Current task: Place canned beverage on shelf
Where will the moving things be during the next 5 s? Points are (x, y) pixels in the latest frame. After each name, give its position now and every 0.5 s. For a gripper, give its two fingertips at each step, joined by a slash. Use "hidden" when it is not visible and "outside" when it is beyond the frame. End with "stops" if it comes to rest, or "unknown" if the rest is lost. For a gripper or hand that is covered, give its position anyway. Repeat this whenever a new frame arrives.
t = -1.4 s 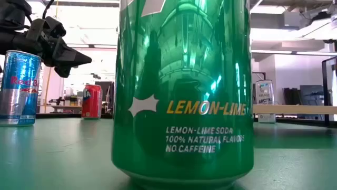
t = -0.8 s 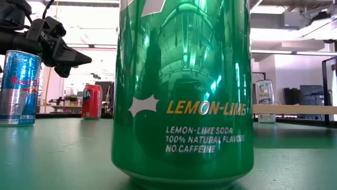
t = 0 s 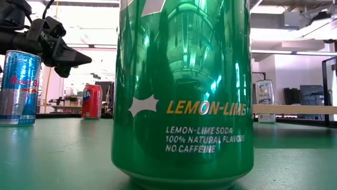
robot's left gripper: (91, 61)/(91, 61) (91, 61)/(91, 61) (91, 61)/(91, 61) (92, 61)/(92, 61) (93, 61)/(93, 61) (95, 48)/(95, 47) (96, 34)/(94, 27) (103, 34)/(103, 27) (99, 46)/(104, 42) (107, 52)/(114, 53) (94, 67)/(101, 68)

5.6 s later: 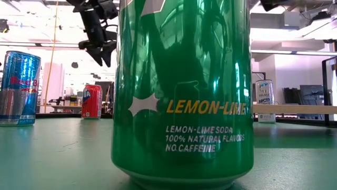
robot's left gripper: (103, 66)/(110, 67) (107, 78)/(117, 75) (96, 75)/(107, 73) (92, 75)/(101, 74) (101, 74)/(108, 72) (97, 74)/(109, 73) (92, 76)/(104, 74) (90, 86)/(101, 85) (91, 87)/(101, 86) (88, 94)/(98, 93) (91, 94)/(99, 93)
robot's right gripper: (266, 3)/(265, 3) (268, 12)/(267, 13) (262, 18)/(261, 19) (261, 19)/(261, 19) (262, 18)/(261, 19) (261, 18)/(260, 19) (261, 18)/(260, 18) (261, 18)/(260, 18) (260, 16)/(259, 17) (260, 17)/(259, 17) (262, 19)/(261, 19)

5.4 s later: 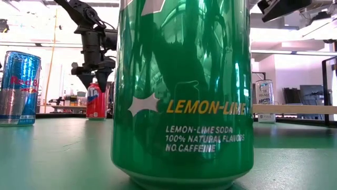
red Fanta can: (97, 101) (103, 100) (105, 100) (106, 100) (106, 100) (106, 100) (106, 100) (106, 100) (106, 99) (106, 99) (110, 97)
robot's left gripper: (90, 94)/(101, 93) (97, 91)/(111, 90) (101, 91)/(115, 88) (101, 89)/(118, 84) (115, 75)/(117, 70) (118, 78)/(112, 71) (112, 89)/(104, 85) (112, 90)/(106, 87) (100, 90)/(107, 88) (96, 90)/(109, 88) (105, 89)/(116, 84)

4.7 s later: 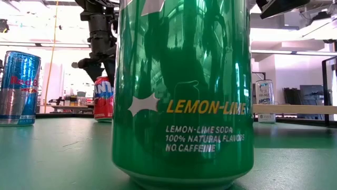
red Fanta can: (106, 99) (113, 95) (98, 96) (95, 97) (96, 97) (100, 97) (101, 97) (98, 98) (96, 99) (98, 100) (100, 100)
robot's left gripper: (100, 90)/(113, 87) (108, 87)/(120, 82) (95, 87)/(108, 86) (90, 86)/(104, 87) (91, 85)/(106, 87) (94, 86)/(110, 86) (95, 86)/(112, 86) (93, 88)/(110, 88) (90, 89)/(107, 89) (97, 89)/(113, 88) (96, 89)/(115, 87)

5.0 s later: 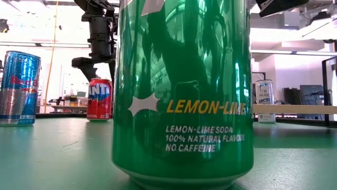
robot's left gripper: (96, 89)/(115, 87) (105, 86)/(124, 79) (126, 70)/(127, 61) (120, 70)/(116, 62) (109, 76)/(105, 71) (111, 83)/(105, 80) (107, 90)/(101, 87) (109, 92)/(105, 89) (109, 92)/(106, 90) (112, 75)/(112, 71) (148, 36)/(152, 30)

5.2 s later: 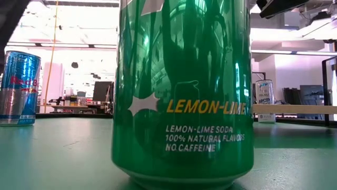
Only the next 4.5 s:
robot's left gripper: (168, 31)/(173, 25) (188, 38)/(194, 32) (208, 57)/(214, 48) (202, 64)/(208, 56) (203, 65)/(208, 58) (201, 69)/(207, 62) (202, 70)/(207, 61) (206, 69)/(212, 59) (209, 66)/(218, 57) (212, 37)/(221, 26)
robot's right gripper: (261, 17)/(260, 17) (266, 23)/(265, 24) stops

